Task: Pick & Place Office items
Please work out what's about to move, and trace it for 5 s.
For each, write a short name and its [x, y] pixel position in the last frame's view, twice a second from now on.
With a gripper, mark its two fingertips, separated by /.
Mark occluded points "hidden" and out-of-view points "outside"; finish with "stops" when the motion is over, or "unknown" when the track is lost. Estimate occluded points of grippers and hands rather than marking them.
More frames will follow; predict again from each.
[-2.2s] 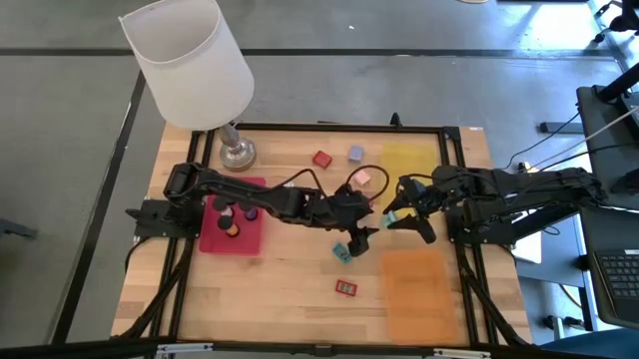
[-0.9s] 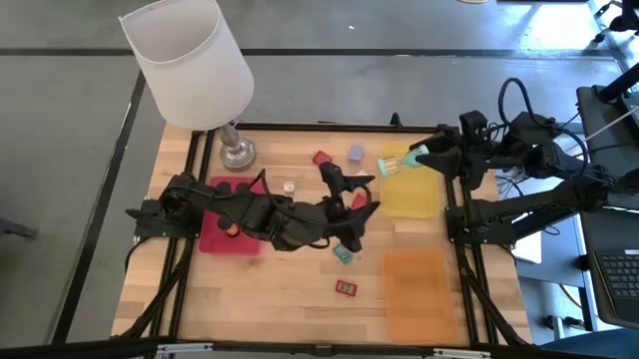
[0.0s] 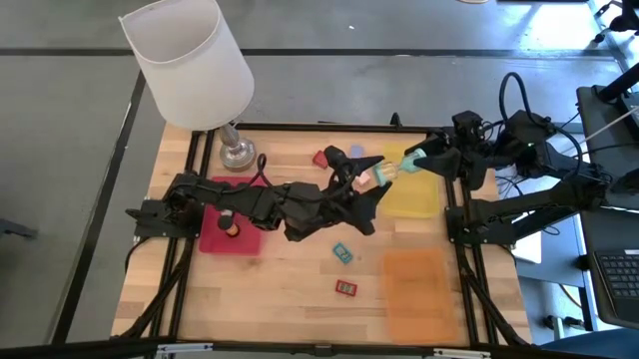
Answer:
clear bottle with teal ends: [399, 167] [400, 167] [401, 167] [396, 174] [390, 181] hidden hidden hidden hidden hidden [248, 236]
robot's left gripper: [383, 158]/[391, 182] [383, 161]/[391, 184] [384, 163]/[390, 181] [383, 165]/[390, 183] [352, 184]/[361, 199] [294, 224]/[302, 237] [251, 225]/[260, 237] [239, 229]/[248, 239] [238, 227]/[247, 237] [237, 227]/[248, 238] [248, 229]/[258, 241]
robot's right gripper: [414, 161]/[406, 153] [415, 160]/[407, 153] [415, 160]/[407, 153] [415, 163]/[404, 151] [410, 158]/[410, 140] [407, 163]/[409, 145] [402, 164]/[404, 146] [388, 168]/[392, 150] [377, 171]/[383, 154] stops

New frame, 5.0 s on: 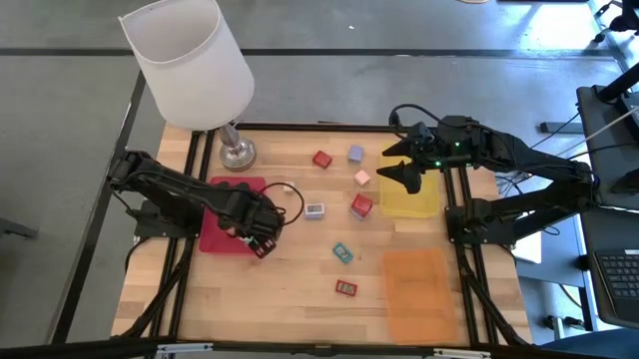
robot's left gripper: [248, 229]/[258, 241] [275, 197]/[287, 209] [281, 186]/[293, 200] [265, 165]/[277, 180] [260, 154]/[273, 167] [260, 154]/[274, 167] [260, 155]/[274, 168] [260, 154]/[274, 167] [260, 153]/[273, 166] stops
robot's right gripper: [377, 171]/[383, 154] [366, 182]/[372, 162] [351, 205]/[355, 182] [350, 204]/[363, 187] [350, 205]/[364, 189] [350, 207]/[365, 192] [352, 212]/[366, 196] [354, 213]/[366, 197] [357, 210]/[365, 199] [369, 181]/[378, 171] [396, 169]/[406, 160]

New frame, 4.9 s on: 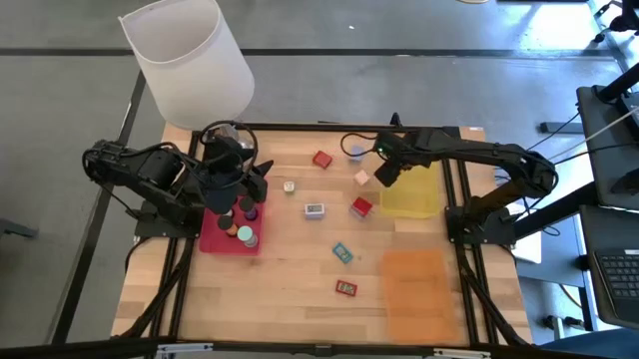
robot's right gripper: [392, 167]/[402, 157] [395, 167]/[405, 160] [394, 163]/[405, 157] [391, 161]/[403, 156] [389, 163]/[402, 159] [387, 161]/[405, 155] [364, 174]/[378, 165] [354, 215]/[359, 194] [349, 212]/[361, 197] [348, 208]/[363, 194] [348, 207]/[363, 191]

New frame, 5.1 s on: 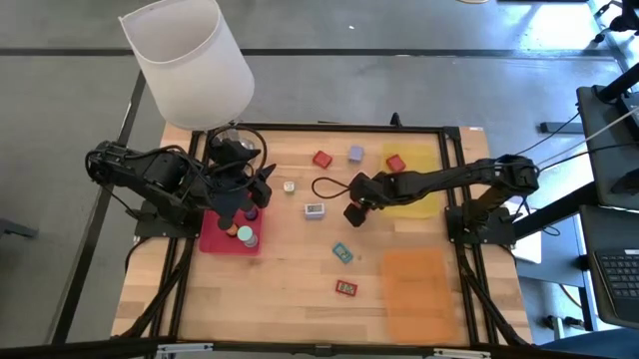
red cube: hidden [361, 206] [361, 206] hidden hidden hidden hidden hidden [395, 182] stops
robot's right gripper: [349, 209]/[363, 192] [349, 215]/[364, 200] [353, 213]/[364, 202] [359, 207]/[367, 199] [388, 181]/[398, 172] [390, 182]/[401, 176] [390, 184]/[401, 178] [388, 184]/[402, 177] [381, 172]/[396, 162] [356, 171]/[370, 161] [351, 169]/[367, 162]

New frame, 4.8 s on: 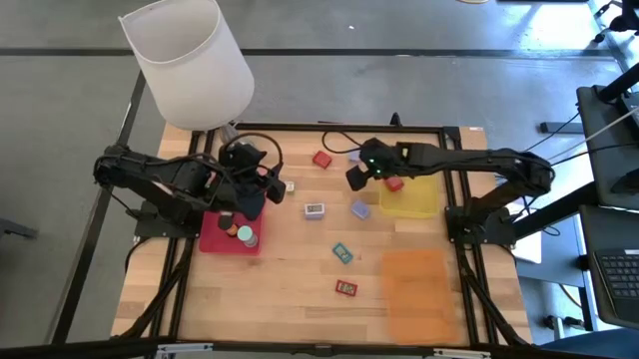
robot's left gripper: [267, 153]/[283, 163] [270, 154]/[285, 164] [273, 165]/[287, 175] [274, 164]/[286, 177] stops
robot's right gripper: [352, 172]/[367, 164] [342, 165]/[358, 160] [349, 150]/[367, 148] [347, 153]/[365, 154] [348, 153]/[364, 153] [355, 155]/[372, 153] [348, 151]/[364, 151] [350, 147]/[367, 146] [353, 151]/[369, 148] [352, 152]/[368, 148] [351, 156]/[366, 150]

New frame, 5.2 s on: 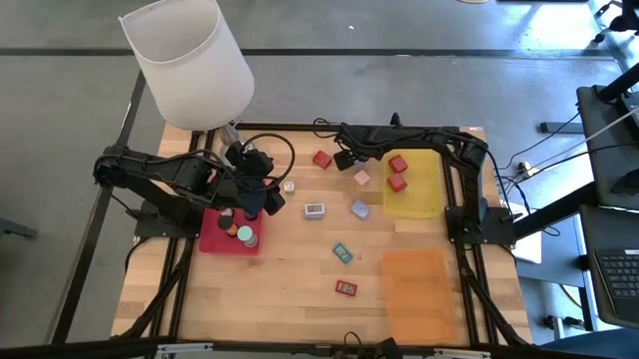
lavender cube: [359, 158] [359, 158] [359, 158] [359, 158] [359, 158] [359, 158] hidden hidden hidden [409, 160] [405, 160]
robot's left gripper: [273, 160]/[285, 175] [273, 160]/[285, 175] [273, 160]/[285, 175] [272, 156]/[285, 171] [273, 159]/[286, 173] [273, 160]/[286, 173] [273, 160]/[286, 173] [273, 159]/[286, 173] [273, 159]/[286, 172] [276, 171]/[287, 185] [276, 176]/[288, 190]
robot's right gripper: [350, 157]/[365, 151] [351, 159]/[361, 152] [354, 148]/[362, 143] [351, 144]/[359, 138] [349, 163]/[364, 150] [350, 164]/[363, 151] [350, 169]/[358, 157] [353, 161]/[360, 151] [376, 150]/[385, 139] [404, 168]/[415, 160] [399, 165]/[410, 160]

